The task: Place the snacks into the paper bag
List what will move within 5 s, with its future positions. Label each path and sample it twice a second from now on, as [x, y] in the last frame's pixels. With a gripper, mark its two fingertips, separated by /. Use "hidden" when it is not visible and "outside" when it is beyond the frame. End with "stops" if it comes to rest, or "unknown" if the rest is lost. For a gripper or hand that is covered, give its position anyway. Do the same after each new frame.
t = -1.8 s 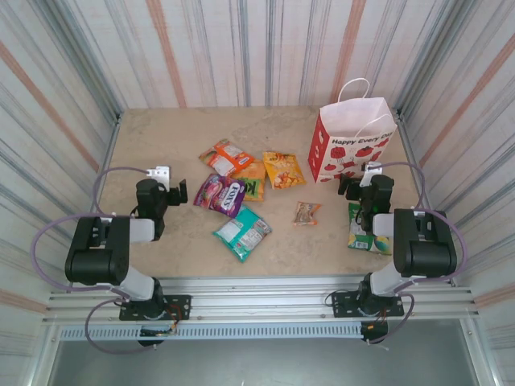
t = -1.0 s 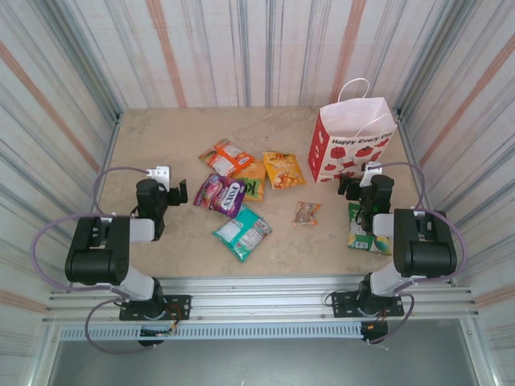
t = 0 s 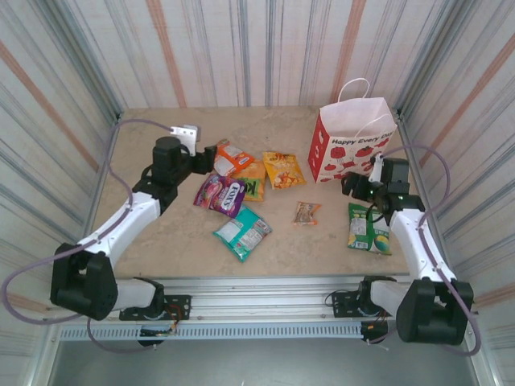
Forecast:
green snack bag: [369, 228] [369, 228] [368, 228] [361, 227] [356, 225] [351, 222] [350, 219] [335, 203] [318, 194] [309, 191] [303, 189]
robot's left gripper: [195, 145]/[215, 148] [228, 167]/[244, 169] [231, 168]/[247, 169] [235, 167]/[249, 168] [235, 167]/[250, 167] [237, 166]/[252, 166] [254, 167]/[267, 168] [286, 177]/[292, 182] [294, 185]/[298, 199] [290, 180]/[293, 199] [291, 189]/[292, 194]
robot's right gripper: [342, 181]/[367, 188] [368, 208]/[384, 224] [374, 212]/[388, 234] [354, 215]/[369, 232] [366, 221]/[376, 235] [365, 219]/[367, 222] [359, 209]/[359, 209] [343, 195]/[343, 195] [320, 186]/[320, 186] [311, 184]/[311, 184] [307, 182]/[307, 182]

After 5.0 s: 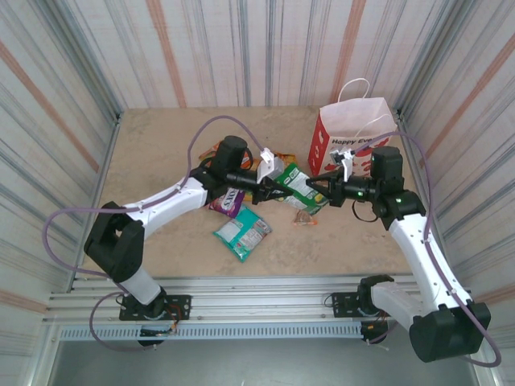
green snack bag: [303, 189] [305, 161] [307, 133] [343, 99] [350, 115] [348, 129] [340, 134] stops
small orange and brown snack packet: [307, 213] [307, 213] [307, 213] [307, 213] [307, 213] [307, 213] [307, 213] [307, 213] [307, 213] [308, 212] [315, 197]
robot's left gripper: [291, 189]/[292, 194] [285, 178]/[285, 182] [294, 137]/[296, 141] [330, 100]/[332, 104] [345, 111]/[347, 115] [342, 97]/[352, 111] [320, 94]/[333, 109] [276, 154]/[288, 163] [261, 191]/[273, 196] [259, 194]/[271, 198] [257, 193]/[270, 198]
robot's right gripper: [307, 183]/[307, 182] [321, 174]/[332, 164] [344, 172]/[359, 170] [339, 178]/[352, 179] [332, 179]/[345, 180] [330, 180]/[343, 180] [328, 181]/[341, 183] [319, 200]/[333, 204] [311, 210]/[323, 217] [309, 212]/[314, 215] [317, 207]/[317, 207]

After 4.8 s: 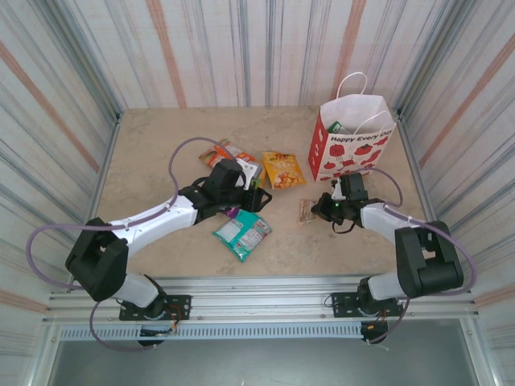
small orange and brown snack packet: [310, 211] [325, 171] [341, 130] [350, 110] [343, 117] hidden hidden hidden hidden hidden hidden
robot's left gripper: [257, 194]/[270, 198] [258, 194]/[271, 198] [260, 179]/[273, 184] [258, 173]/[271, 178] [256, 173]/[269, 178] [249, 182]/[262, 185] [224, 222]/[237, 219] [218, 247]/[228, 238] [223, 248]/[233, 238] [229, 241]/[237, 233] [232, 229]/[234, 227]
robot's right gripper: [312, 209]/[312, 210] [324, 199]/[324, 199] [339, 140]/[340, 140] [354, 105]/[354, 105] [341, 103]/[353, 106] [327, 120]/[342, 119] [290, 199]/[303, 197] [261, 220]/[275, 216] [254, 228]/[266, 224] [251, 234]/[260, 233] [256, 223]/[267, 221]

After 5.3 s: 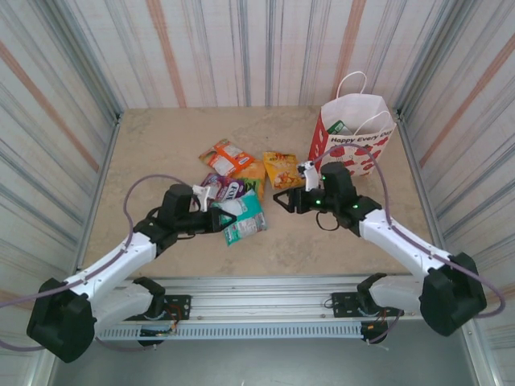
teal snack bag: [240, 217] [261, 196] [269, 196] [278, 185] [314, 130] [361, 89] hidden hidden hidden hidden hidden
robot's left gripper: [233, 219]/[236, 219] [251, 198]/[252, 200] [257, 198]/[258, 201] [256, 189]/[259, 197] [237, 169]/[250, 178] [234, 169]/[248, 176] [237, 170]/[250, 177] [238, 169]/[251, 176] [238, 169]/[251, 176] [236, 174]/[249, 179] [220, 185]/[234, 183]
robot's right gripper: [274, 198]/[287, 194] [283, 199]/[292, 188] [281, 205]/[283, 196] [284, 197]/[285, 195] [321, 144]/[325, 141] [364, 92]/[369, 90] [370, 93]/[374, 91] [358, 109]/[363, 107] [361, 109]/[375, 103] [348, 116]/[364, 108] [318, 149]/[334, 142]

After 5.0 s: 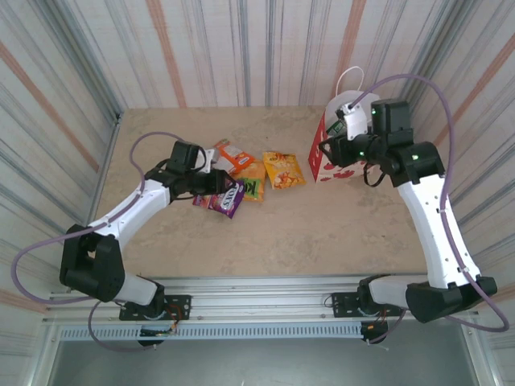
purple Fox's candy bag: [220, 195] [220, 195] [220, 195] [219, 195] [217, 194] [215, 192] [221, 191] [261, 163] [319, 104] [352, 99] [362, 112]
robot's left gripper: [221, 185]/[235, 184] [200, 185]/[213, 180] [201, 188]/[213, 183] [201, 189]/[213, 184] [202, 189]/[213, 185] [202, 189]/[214, 185] [205, 187]/[217, 183] [199, 165]/[212, 162] [209, 168]/[222, 167] [216, 165]/[228, 166] [220, 168]/[233, 168]
robot's right gripper: [320, 147]/[336, 140] [266, 185]/[281, 183] [238, 196]/[253, 198] [232, 200]/[246, 205] [224, 194]/[234, 201] [216, 188]/[225, 194] [223, 190]/[226, 191] [252, 168]/[255, 168] [324, 109]/[327, 106] [357, 96]/[361, 92] [369, 110]/[371, 105]

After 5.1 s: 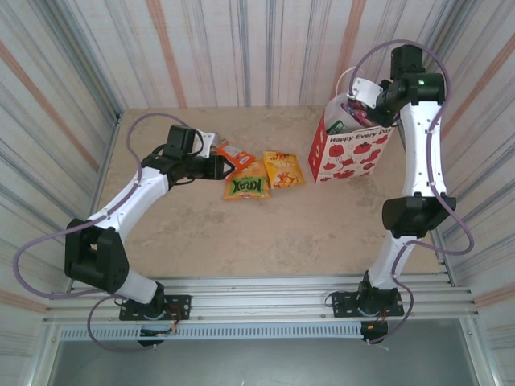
yellow snack bag: [283, 170] [283, 170] [283, 170] [283, 170] [283, 170] [285, 169] [287, 167] [287, 158] [280, 165] [277, 175] [280, 177]
robot's left gripper: [221, 168]/[234, 169] [221, 168]/[233, 168] [227, 171]/[240, 171] [244, 171]/[255, 169] [258, 157]/[268, 155] [263, 161]/[273, 158] [275, 160]/[276, 159] [277, 143]/[277, 143] [265, 154]/[265, 154] [265, 159]/[265, 159] [269, 162]/[269, 163]
robot's right gripper: [369, 114]/[371, 109] [368, 114]/[373, 101] [350, 113]/[359, 100] [305, 153]/[317, 140] [286, 172]/[297, 167] [277, 178]/[288, 172] [283, 180]/[294, 175] [292, 180]/[304, 175] [301, 172]/[314, 167] [292, 176]/[300, 169] [289, 178]/[290, 175]

